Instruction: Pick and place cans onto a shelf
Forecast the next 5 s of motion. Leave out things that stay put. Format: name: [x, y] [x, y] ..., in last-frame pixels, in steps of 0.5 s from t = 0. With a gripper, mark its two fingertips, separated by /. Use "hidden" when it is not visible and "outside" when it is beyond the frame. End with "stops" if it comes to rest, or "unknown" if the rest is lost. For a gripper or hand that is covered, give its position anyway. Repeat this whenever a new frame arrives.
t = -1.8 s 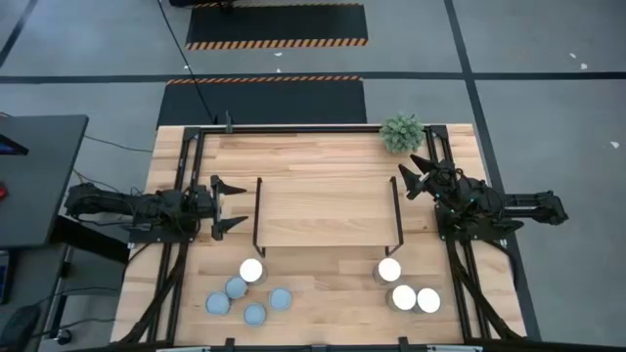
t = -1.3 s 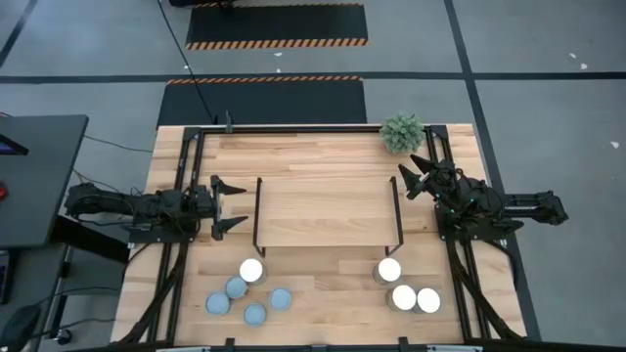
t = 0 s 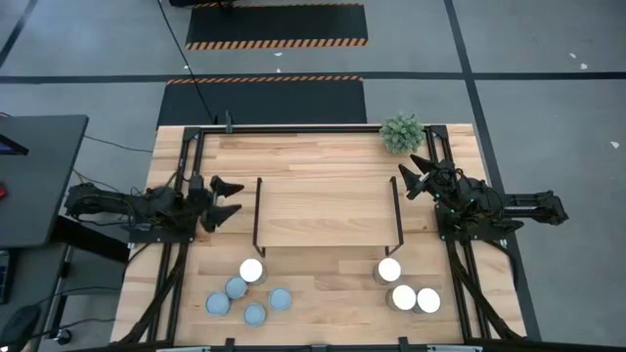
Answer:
robot's left gripper: [245, 187]/[242, 205] [240, 181]/[231, 191] [234, 173]/[221, 177] [235, 169]/[227, 172] [230, 174]/[224, 182] [232, 235]/[236, 246] [222, 282]/[230, 304] [232, 275]/[242, 300] [241, 262]/[252, 286] [247, 259]/[259, 283] [248, 262]/[260, 280]
robot's right gripper: [399, 164]/[411, 155] [399, 164]/[411, 155] [427, 142]/[422, 142] [439, 137]/[430, 137] [429, 140]/[424, 138] [425, 139]/[428, 133] [409, 151]/[412, 143] stops

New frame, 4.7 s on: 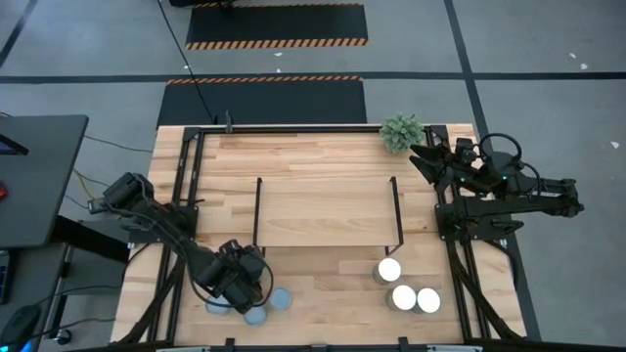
yellow-labelled can with silver lid: [253, 271] [256, 264] [268, 238] [279, 212] [291, 186] [280, 179] hidden [275, 185] stops
robot's left gripper: [249, 261]/[260, 281] [252, 264]/[263, 282] [277, 226]/[291, 241] [293, 185]/[308, 197] [282, 175]/[298, 189] [277, 165]/[293, 181] [258, 167]/[276, 177] [267, 177]/[286, 186] [269, 180]/[287, 194] [267, 175]/[287, 191] [266, 168]/[286, 185]

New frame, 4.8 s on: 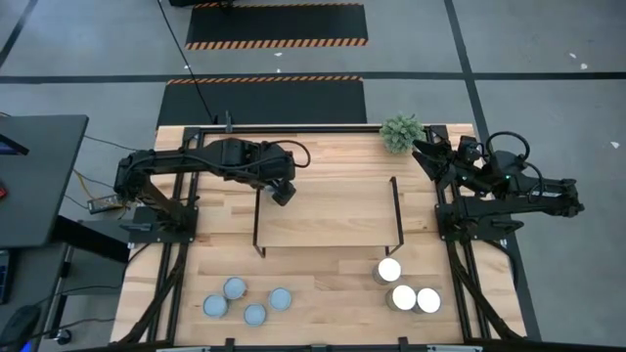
robot's left gripper: [266, 170]/[286, 187] [268, 165]/[288, 183] [305, 179]/[315, 204] [300, 206]/[310, 233] [293, 228]/[297, 253] [285, 254]/[289, 277] stops
robot's right gripper: [411, 151]/[412, 141] [411, 151]/[412, 141] [411, 153]/[412, 142] [400, 184]/[397, 166] [393, 219]/[386, 201] [394, 278]/[391, 256] [414, 310]/[417, 285] [447, 321]/[448, 294] [443, 322]/[444, 293] [429, 321]/[431, 292] [423, 318]/[424, 294]

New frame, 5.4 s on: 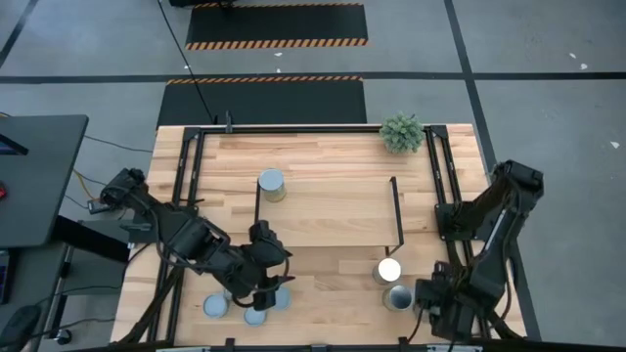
silver can: [424, 298] [413, 277] [379, 250] [365, 230] [362, 228] [363, 226] [365, 224] [352, 223] [336, 226] [330, 227] [328, 226]
robot's left gripper: [292, 255]/[295, 277] [297, 254]/[300, 275] [297, 251]/[299, 271] [297, 249]/[300, 270] [296, 249]/[300, 269] [294, 249]/[298, 269] [294, 249]/[298, 269] [300, 241]/[305, 260] [296, 240]/[301, 260] [303, 222]/[312, 239] [305, 211]/[314, 228]
robot's right gripper: [431, 318]/[432, 293] [422, 284]/[425, 258] [388, 259]/[388, 233] [372, 235]/[372, 210] [365, 237]/[363, 210] [361, 233]/[362, 204] [383, 229]/[385, 199] [370, 215]/[375, 189] [350, 214]/[352, 189] [351, 227]/[356, 203] [345, 225]/[351, 201]

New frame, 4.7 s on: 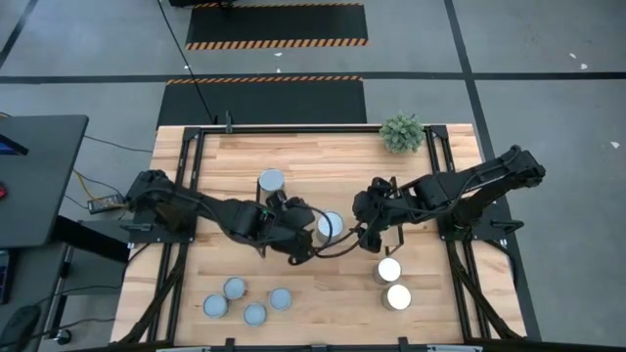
silver can: [330, 227] [328, 226] [326, 225] [325, 223] [324, 223] [322, 222] [314, 221] stops
robot's left gripper: [304, 211]/[314, 228] [305, 216]/[313, 233] [298, 209]/[308, 225] [302, 208]/[312, 225] [298, 220]/[306, 236] [301, 233]/[306, 252] [306, 235]/[309, 255] [309, 228]/[311, 249] [316, 216]/[315, 245] [323, 196]/[323, 226] [320, 198]/[317, 226]
robot's right gripper: [351, 230]/[357, 206] [338, 215]/[345, 192] [344, 227]/[349, 204] [338, 220]/[345, 197] [338, 207]/[344, 185] [341, 225]/[347, 203] [341, 229]/[347, 206] [357, 225]/[362, 202] [368, 222]/[373, 199] stops

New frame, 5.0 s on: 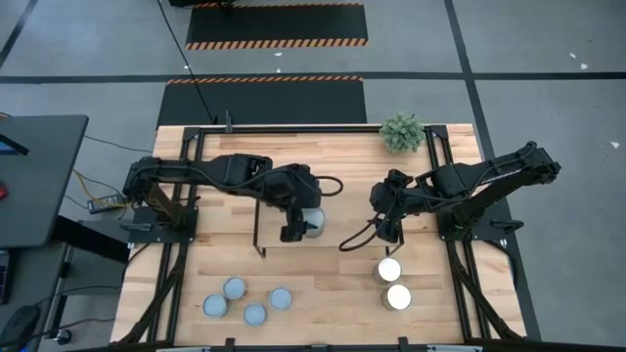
silver can: [312, 221] [312, 221] [311, 223] [310, 223] [309, 222] [299, 222] [287, 222] [275, 222] stops
robot's left gripper: [320, 198]/[317, 226] [318, 202]/[315, 229] [317, 205]/[313, 232] [313, 205]/[308, 232] [312, 206]/[309, 229] [290, 208]/[288, 231] [274, 207]/[272, 231] [269, 206]/[268, 231] [264, 207]/[263, 233] [264, 208]/[263, 235] [269, 202]/[269, 230]

